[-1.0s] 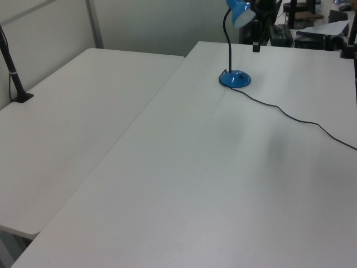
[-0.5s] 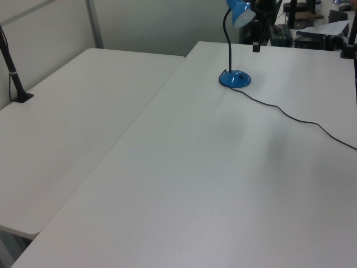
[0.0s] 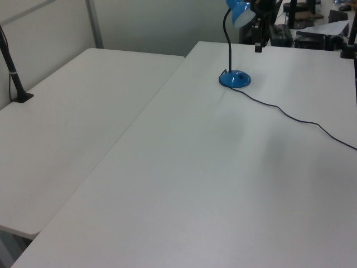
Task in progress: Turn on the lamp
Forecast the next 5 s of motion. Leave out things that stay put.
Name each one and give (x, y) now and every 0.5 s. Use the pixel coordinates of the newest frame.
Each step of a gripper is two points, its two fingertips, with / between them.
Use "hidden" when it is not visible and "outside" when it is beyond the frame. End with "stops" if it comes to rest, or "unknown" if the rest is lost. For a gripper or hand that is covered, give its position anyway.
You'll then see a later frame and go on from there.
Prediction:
gripper: (262, 47)/(259, 52) (260, 50)/(260, 50) (267, 41)/(267, 41) (258, 60)/(258, 60) (246, 73)/(245, 73) (243, 75)/(242, 75) (241, 72)/(241, 72) (241, 74)/(241, 74) (240, 74)/(240, 74) (240, 74)/(240, 74) (229, 73)/(229, 73)

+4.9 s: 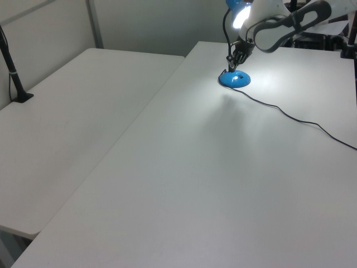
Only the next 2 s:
gripper: (231, 71)/(231, 71) (230, 72)/(230, 72) (249, 65)/(248, 65) (256, 51)/(253, 55) (261, 42)/(253, 54)

